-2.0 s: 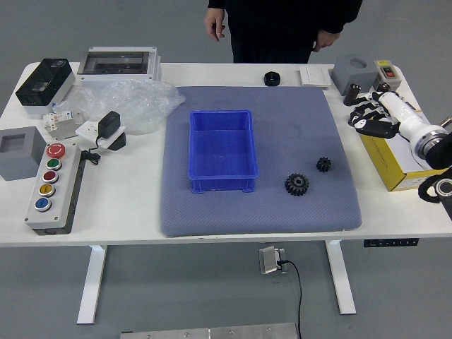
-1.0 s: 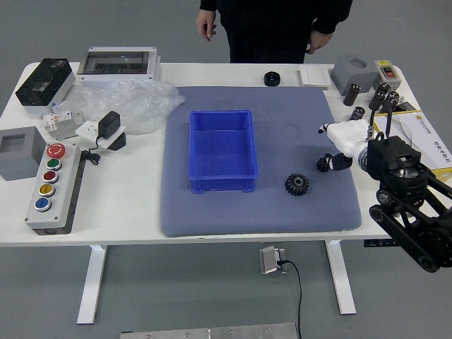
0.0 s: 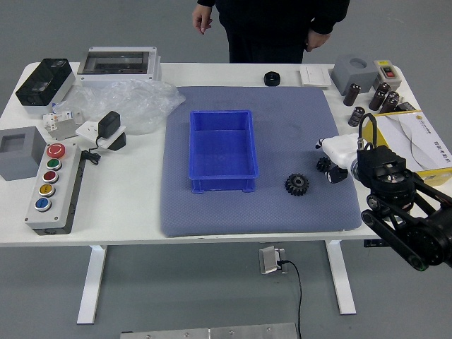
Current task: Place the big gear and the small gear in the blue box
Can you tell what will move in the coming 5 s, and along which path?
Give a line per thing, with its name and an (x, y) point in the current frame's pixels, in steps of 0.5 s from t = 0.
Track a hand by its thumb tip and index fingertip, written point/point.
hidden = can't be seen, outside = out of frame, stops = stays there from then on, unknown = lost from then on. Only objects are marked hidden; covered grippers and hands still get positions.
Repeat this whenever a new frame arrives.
small black gear: (323, 165) (323, 165) (323, 165) (325, 167) (324, 158) (307, 132) (263, 122) (241, 148) (213, 174) (201, 174) (201, 174)
white robot hand: (328, 176)/(317, 147) (328, 176)/(319, 153) (326, 179)/(320, 157) (323, 177)/(321, 160) (322, 168)/(320, 150) (305, 143)/(303, 124) (262, 130)/(260, 107) (239, 138)/(238, 110) (217, 143)/(226, 93) (267, 138)/(281, 102) (295, 163)/(307, 138)
human hand on the left: (204, 30)/(202, 34) (201, 27)/(198, 30) (206, 31)/(204, 35) (205, 30)/(203, 34) (204, 28)/(202, 31) (205, 26)/(203, 29) (207, 20)/(206, 23) (206, 23)/(205, 26) (205, 25)/(203, 29) (206, 26)/(204, 30) outside
human hand on the right: (307, 51)/(311, 50) (307, 51)/(311, 50) (310, 52)/(314, 53) (311, 54)/(314, 54) (307, 58)/(310, 58) (301, 60)/(304, 61) (296, 61)/(299, 63) (298, 61)/(302, 62) (300, 61)/(304, 62) (302, 60)/(306, 61) (304, 57)/(307, 57)

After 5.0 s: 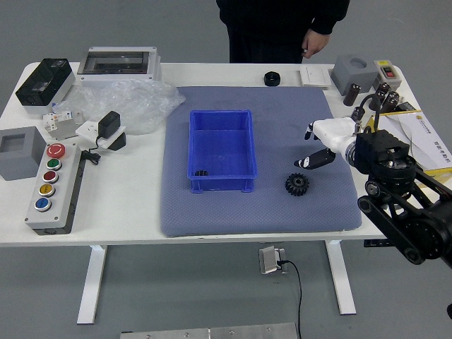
big black gear: (297, 184) (297, 184) (297, 184) (297, 184) (297, 184) (297, 184) (300, 170) (292, 135) (252, 119) (227, 121) (210, 155)
white robot hand: (295, 163)/(307, 138) (296, 179)/(301, 154) (288, 188)/(292, 163) (283, 194)/(288, 170) (289, 195)/(290, 174) (293, 196)/(292, 174) (295, 182)/(295, 158) (287, 148)/(287, 122) (248, 132)/(246, 105) (222, 134)/(222, 108) (212, 132)/(218, 84)
human hand on the left: outside outside outside outside outside outside (193, 1)/(191, 9) (202, 20)/(201, 24) (204, 30)/(202, 32) stops

